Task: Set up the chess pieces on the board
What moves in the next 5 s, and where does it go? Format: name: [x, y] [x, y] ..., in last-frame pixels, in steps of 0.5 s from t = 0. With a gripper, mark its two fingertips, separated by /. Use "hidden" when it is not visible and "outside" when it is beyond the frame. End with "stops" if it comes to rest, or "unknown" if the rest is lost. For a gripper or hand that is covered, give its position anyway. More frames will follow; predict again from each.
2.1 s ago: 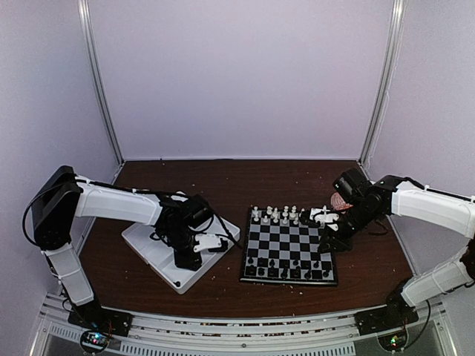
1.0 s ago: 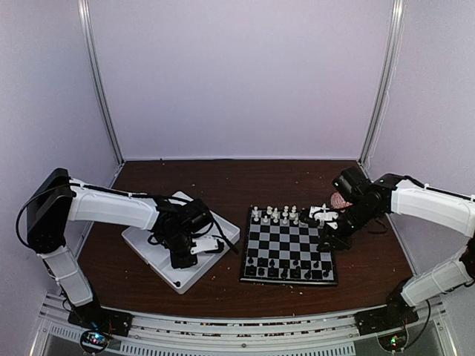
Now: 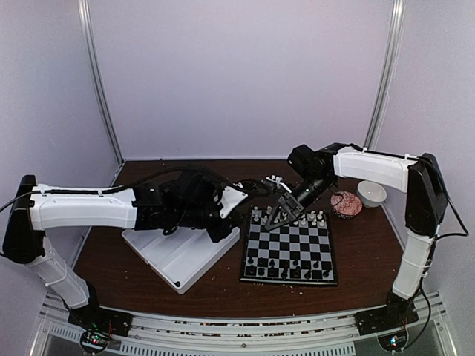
black pawn: [243, 217] hidden hidden hidden [305, 208] [326, 255] hidden [291, 263] [285, 263] stops
left gripper: [242, 216]/[243, 219] [251, 217]/[252, 220] [252, 216]/[253, 220] [252, 215]/[254, 221] [232, 212]/[235, 216] [229, 205]/[232, 210] [229, 205]/[233, 209] [229, 206]/[233, 210] [229, 208]/[233, 213] [229, 210]/[233, 215] [203, 244]/[208, 247]
right gripper: [265, 224]/[269, 229] [255, 216]/[259, 223] [251, 216]/[254, 221] [251, 217]/[253, 221] [297, 208]/[300, 210] [324, 253]/[327, 255] [307, 260]/[309, 263] [291, 261]/[292, 264] [285, 261]/[287, 264] [285, 260]/[287, 265] [309, 252]/[312, 256]

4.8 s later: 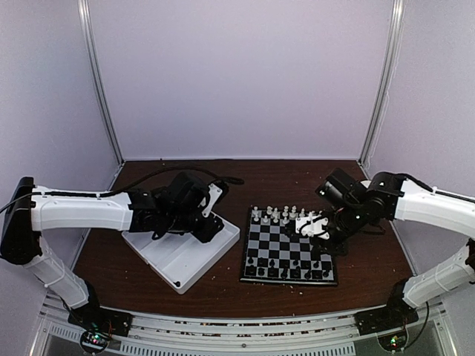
black pawn: [177, 283] [178, 283] [186, 285] [190, 286] [191, 286] [191, 286] [179, 285] [172, 285] hidden [168, 281] [168, 281]
left gripper: [219, 220]/[223, 226] [186, 271]/[191, 272] [198, 268]/[204, 265] [207, 258]/[214, 254] [213, 244]/[221, 240] [198, 277]/[206, 274] [181, 282]/[189, 279] [176, 278]/[185, 275] [177, 282]/[187, 278] [180, 280]/[190, 277] [183, 275]/[192, 271]
right gripper: [310, 253]/[313, 257] [307, 250]/[310, 254] [306, 252]/[310, 256] [307, 251]/[311, 254] [309, 247]/[312, 250] [304, 246]/[308, 249] [302, 250]/[306, 254] stops

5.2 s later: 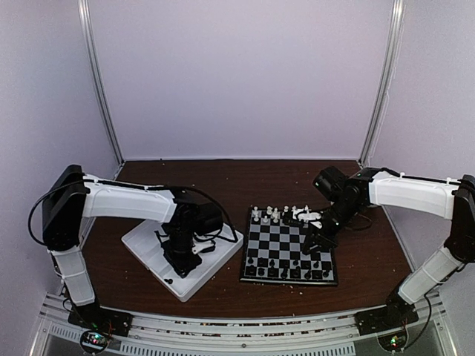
left gripper: [182, 277]/[190, 271] [172, 283]/[181, 279] [171, 277]/[181, 275] [171, 276]/[180, 274] [171, 276]/[179, 280] [171, 273]/[180, 275] [170, 274]/[178, 277] [167, 274]/[176, 277] [163, 275]/[173, 277] [166, 278]/[175, 283] [182, 275]/[190, 280]

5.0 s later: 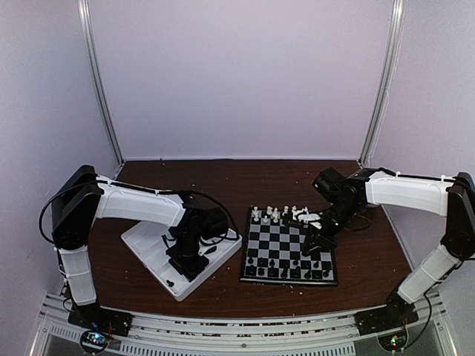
black pawn: [170, 283] [170, 283] hidden [170, 279] [171, 274] stops
left gripper: [183, 275]/[191, 280] [169, 275]/[176, 280] [168, 285]/[177, 291] [170, 281]/[178, 284] [172, 274]/[180, 277] [175, 266]/[184, 266] [168, 269]/[182, 267] [165, 276]/[178, 274] stops

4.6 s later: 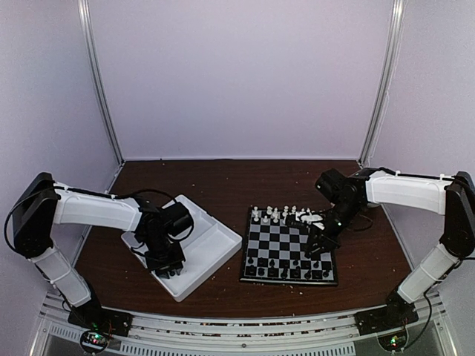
black pawn: [171, 272] [171, 272] [171, 272] hidden hidden hidden hidden hidden [207, 231] hidden hidden
left gripper: [167, 277]/[179, 274] [168, 276]/[178, 274] [168, 275]/[177, 274] [169, 272]/[179, 272] [169, 272]/[178, 272] [171, 270]/[179, 270] [174, 264]/[179, 265] [185, 238]/[187, 241] [205, 232]/[207, 235] [219, 232]/[221, 235] [222, 233]/[224, 236]
right gripper: [305, 254]/[309, 258] [306, 255]/[309, 258] [306, 255]/[310, 259] [307, 255]/[310, 259] [307, 256]/[310, 260] [307, 256]/[310, 260] [303, 250]/[306, 254] [276, 217]/[279, 223] [234, 223]/[238, 229] [222, 228]/[226, 233] [220, 230]/[224, 236]

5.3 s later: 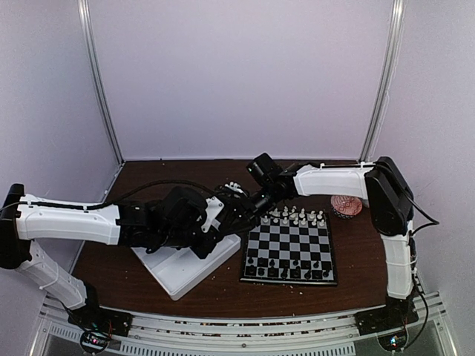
black pawn: hidden hidden [222, 220] [264, 225] [315, 235] [328, 256] [328, 261] [327, 265] stops
left gripper: [222, 233]/[223, 236] [220, 234]/[223, 239] [211, 240]/[215, 245] [206, 228]/[211, 233] [204, 211]/[209, 215] [205, 207]/[211, 212] [204, 206]/[210, 210] [205, 207]/[211, 211] [206, 209]/[211, 213] [207, 211]/[213, 216] [187, 188]/[191, 194]
right gripper: [220, 231]/[223, 235] [220, 234]/[222, 237] [221, 221]/[223, 224] [263, 223]/[265, 226] [314, 233]/[316, 236] [328, 254]/[330, 256] [327, 259]/[330, 261] [326, 262]/[329, 264] [326, 263]/[329, 264] [325, 262]/[330, 265] [344, 218]/[349, 228]

